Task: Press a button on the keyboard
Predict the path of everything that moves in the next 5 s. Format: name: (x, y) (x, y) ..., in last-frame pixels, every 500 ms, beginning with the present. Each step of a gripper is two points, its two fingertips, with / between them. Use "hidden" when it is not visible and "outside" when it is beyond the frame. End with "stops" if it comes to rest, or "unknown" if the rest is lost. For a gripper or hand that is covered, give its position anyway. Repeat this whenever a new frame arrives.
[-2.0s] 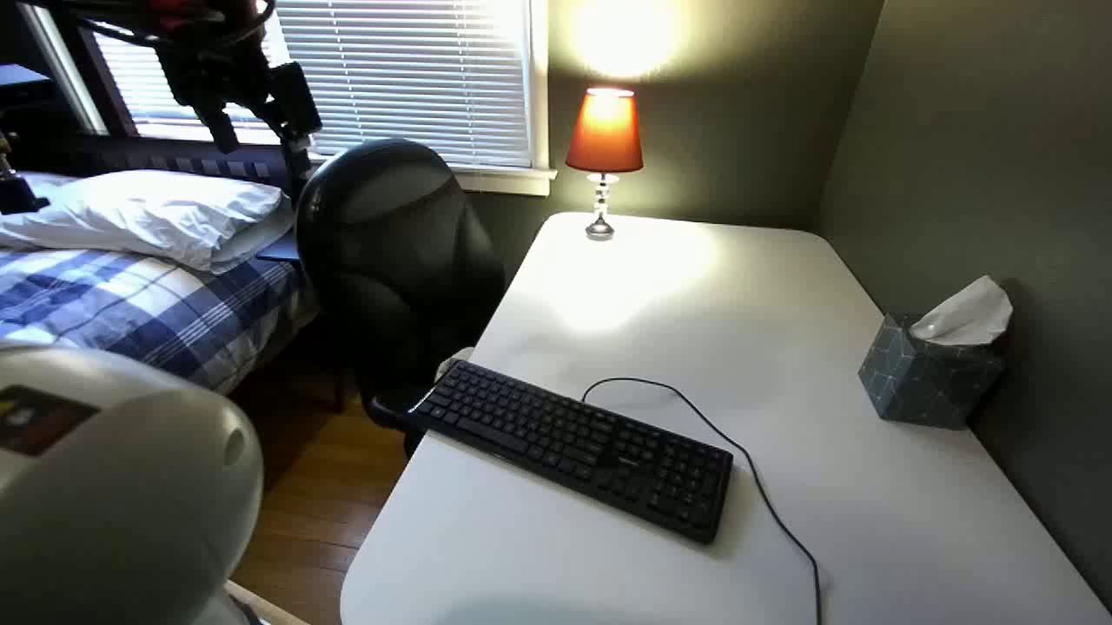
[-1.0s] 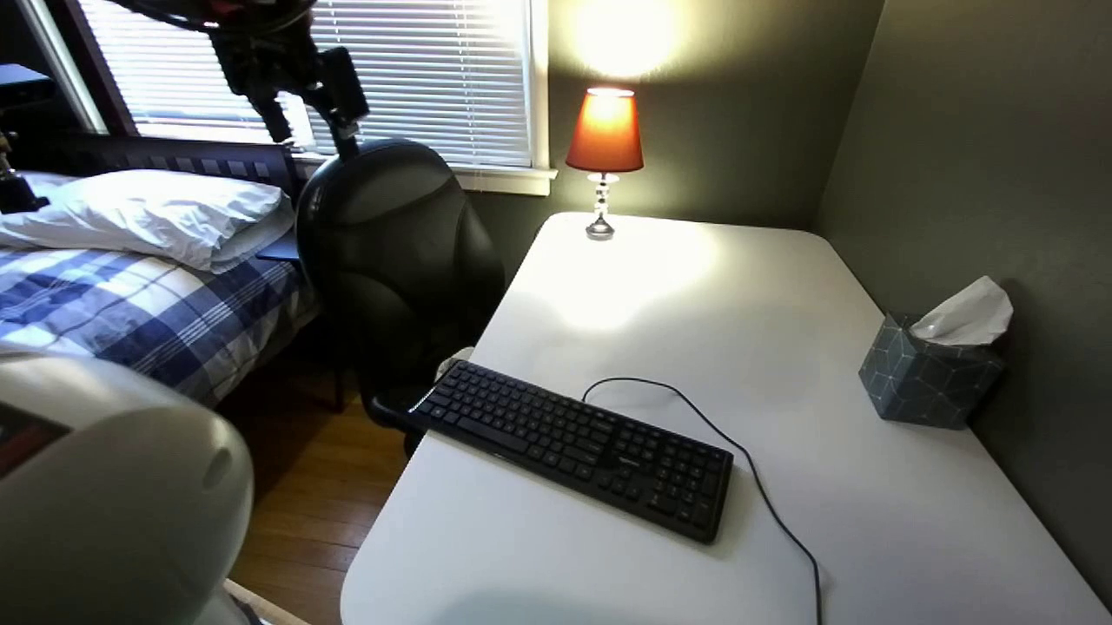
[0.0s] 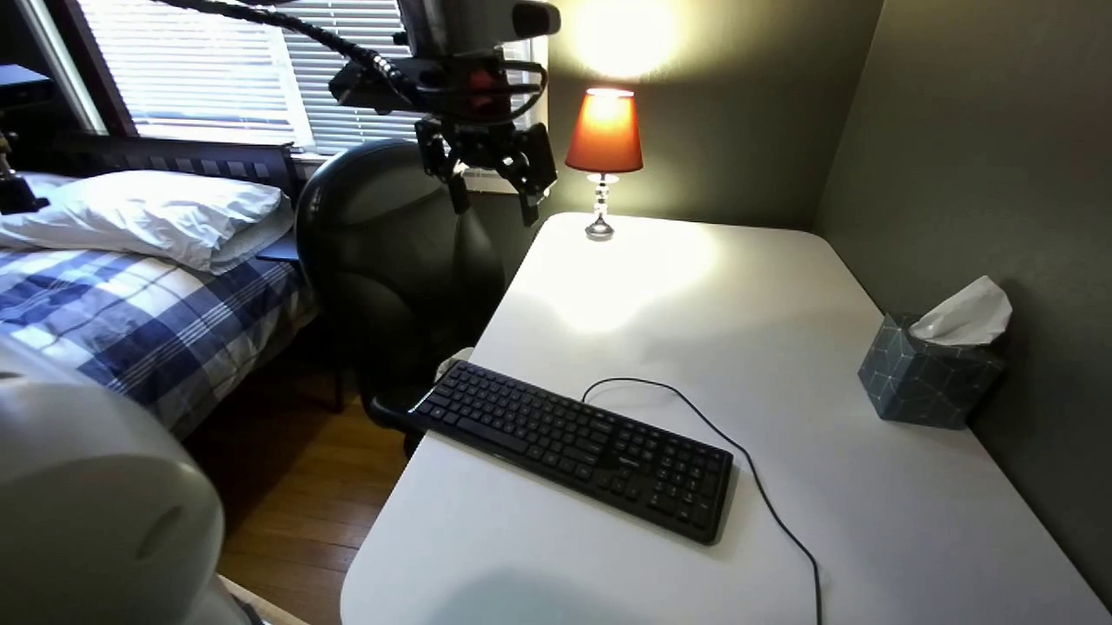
gripper: (531, 221)/(467, 211) (566, 301)/(506, 282) (579, 323)/(520, 301) (590, 328)/(531, 310) (594, 353)/(548, 341) (586, 373)/(574, 370) (589, 388)/(589, 388) (594, 400)/(594, 400) (596, 407)/(595, 407) stops

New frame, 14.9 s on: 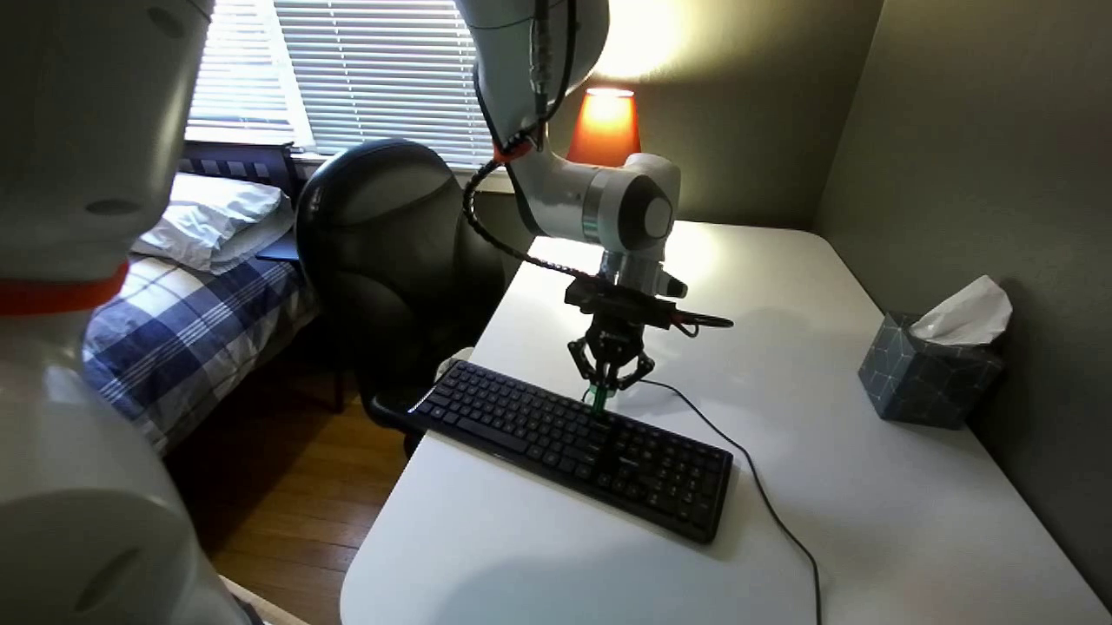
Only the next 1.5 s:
gripper: (600, 412)/(600, 412) (612, 402)/(596, 398) (630, 389)/(581, 376) (636, 373)/(578, 358)

